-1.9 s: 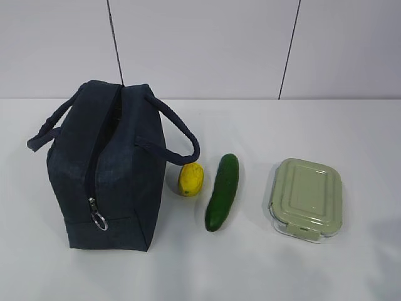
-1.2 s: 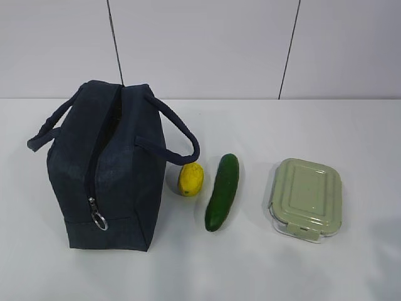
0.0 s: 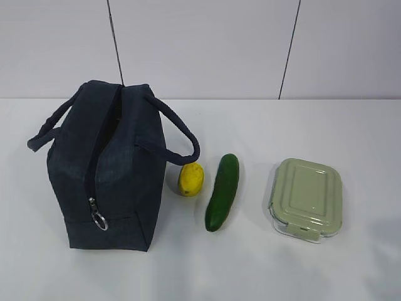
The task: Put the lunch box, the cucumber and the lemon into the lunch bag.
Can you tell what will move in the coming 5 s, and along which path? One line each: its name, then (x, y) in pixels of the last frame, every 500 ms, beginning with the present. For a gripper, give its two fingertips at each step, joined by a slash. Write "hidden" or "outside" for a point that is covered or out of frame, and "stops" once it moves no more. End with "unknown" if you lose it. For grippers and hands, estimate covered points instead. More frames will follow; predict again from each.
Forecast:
robot's right gripper: outside outside outside (387, 206)/outside (342, 159)/(362, 180) (355, 176)/(370, 196) (360, 196)/(377, 214) (363, 187)/(388, 208) (353, 182)/(375, 203) (337, 191)/(354, 212) (329, 188)/(344, 209)

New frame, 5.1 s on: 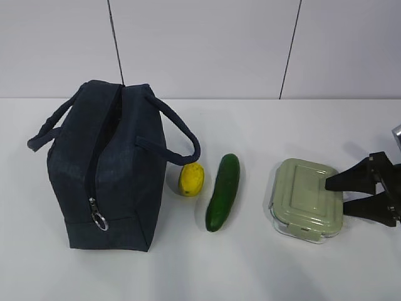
green-lidded lunch box: (306, 199) (306, 199) (306, 199) (306, 199) (305, 199) (304, 199) (303, 198) (301, 198) (299, 198) stops
robot's right gripper: (327, 187)/(342, 208) (318, 191)/(331, 212) (318, 189)/(331, 209) (318, 190)/(331, 209) (318, 193)/(333, 214) (313, 190)/(325, 210) (312, 193)/(324, 213) (313, 194)/(323, 211) (314, 195)/(322, 209) stops

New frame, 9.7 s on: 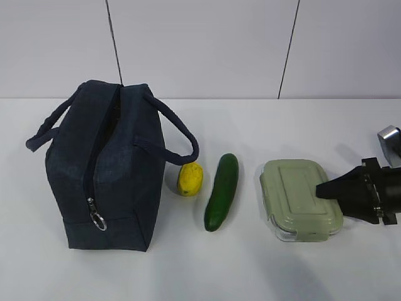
navy lunch bag: (108, 166) (108, 166) (108, 166) (108, 166) (108, 166) (108, 166) (108, 166) (108, 166) (108, 166) (108, 166) (115, 170)
green-lidded lunch box: (301, 200) (302, 197) (303, 193) (304, 190) (308, 177) (314, 157) (298, 137) (264, 115) (240, 74) (235, 56) (191, 63)
robot's left gripper: outside outside outside outside outside outside outside outside (12, 120)/(36, 117) (61, 132)/(81, 129) (97, 151)/(100, 151)
robot's right gripper: (318, 194)/(325, 206) (319, 192)/(326, 205) (319, 192)/(326, 205) (321, 183)/(328, 196) (326, 167)/(333, 180) (332, 148)/(340, 162) (338, 135)/(345, 150) (294, 121)/(301, 137) (257, 59)/(263, 77) (258, 48)/(263, 68) (215, 54)/(222, 75)

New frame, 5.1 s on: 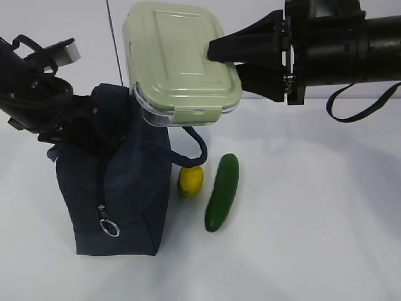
navy lunch bag: (116, 171) (117, 174) (118, 178) (107, 171) (91, 157) (90, 156) (99, 157) (118, 157) (126, 154) (128, 152) (136, 156)
green-lidded lunch box: (182, 65) (165, 77) (149, 90) (148, 102) (159, 115) (154, 127) (150, 134) (152, 135) (151, 137) (150, 136) (152, 153)
robot's left gripper: (100, 151)/(101, 151) (101, 154)/(102, 154) (100, 153)/(101, 153) (97, 137)/(97, 137) (94, 125)/(95, 125) (107, 121)/(107, 121) (126, 115)/(127, 115) (141, 121)/(141, 120) (141, 117)/(142, 117) (146, 111)/(147, 111) (147, 115)/(147, 115)
robot's right gripper: (209, 54)/(216, 75) (188, 72)/(197, 92) (171, 81)/(181, 99) (171, 91)/(180, 109) (179, 107)/(191, 121) (177, 119)/(188, 133) (165, 121)/(177, 135) (167, 126)/(179, 139) (167, 131)/(179, 143) (166, 128)/(178, 141) (161, 122)/(174, 138)

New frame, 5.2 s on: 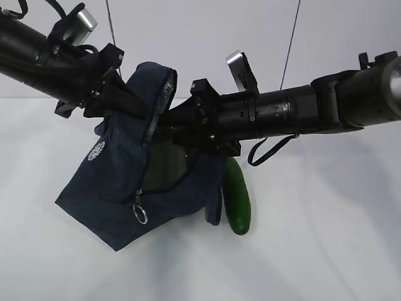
navy lunch bag: (141, 160) (131, 160) (121, 160) (114, 162) (107, 165) (101, 166) (94, 169) (88, 169) stops
green-lidded lunch box: (154, 166) (138, 168) (123, 170) hidden hidden hidden hidden hidden hidden hidden hidden
robot's left gripper: (147, 115)/(148, 115) (140, 113)/(140, 113) (109, 124)/(110, 123) (84, 142)/(84, 141) (77, 147)/(78, 147) (71, 153)/(72, 153) (61, 157)/(62, 157) (52, 157)/(52, 156) stops
robot's right gripper: (161, 122)/(173, 137) (157, 120)/(168, 136) (169, 108)/(179, 123) (203, 149)/(215, 151) (254, 155)/(274, 155) (257, 146)/(279, 146) (243, 171)/(265, 169) (224, 179)/(245, 180) (222, 185)/(243, 185) (223, 190)/(243, 190) (222, 192)/(243, 192)

